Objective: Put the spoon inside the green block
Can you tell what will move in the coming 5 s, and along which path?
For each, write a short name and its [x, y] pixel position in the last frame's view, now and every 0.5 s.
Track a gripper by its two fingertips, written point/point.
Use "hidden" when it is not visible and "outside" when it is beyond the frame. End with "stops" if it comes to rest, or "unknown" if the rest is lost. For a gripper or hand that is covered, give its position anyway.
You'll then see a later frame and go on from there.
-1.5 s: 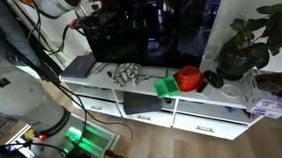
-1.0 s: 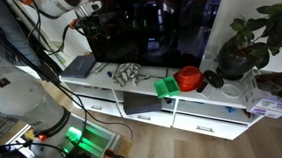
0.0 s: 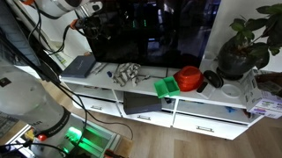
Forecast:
gripper: [111, 42]/[103, 42] [121, 55]/[113, 53] [130, 67]/[122, 63] [135, 72]/[128, 67] [136, 72]/[128, 66] [141, 78]/[135, 72] [144, 81]/[138, 75] [145, 84]/[140, 78] [144, 83]/[142, 80] [144, 82]/[142, 81] [144, 81]/[143, 81]

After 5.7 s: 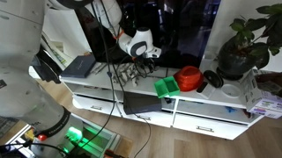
metal spoon: [153, 71] [157, 72] [161, 74] [163, 76] [164, 77] [166, 79] [168, 81] [171, 83] stops
gripper: [152, 72]/[151, 72] [156, 73]/[156, 73] [159, 76]/[159, 75] [160, 76]/[160, 75] [157, 77]/[157, 76] [161, 79]/[162, 78] [164, 81]/[164, 80] [166, 83]/[166, 82] [168, 84]/[168, 83] [169, 86]/[169, 85] [168, 86]/[170, 82]

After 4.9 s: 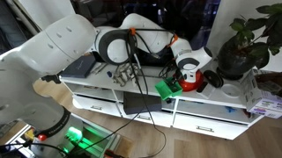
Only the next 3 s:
gripper: [168, 86]/[170, 84] [167, 83]/[170, 79] [166, 80]/[168, 77] [170, 77]/[170, 77] [173, 79]/[173, 76] [173, 78]/[168, 71] [170, 81]/[160, 74]

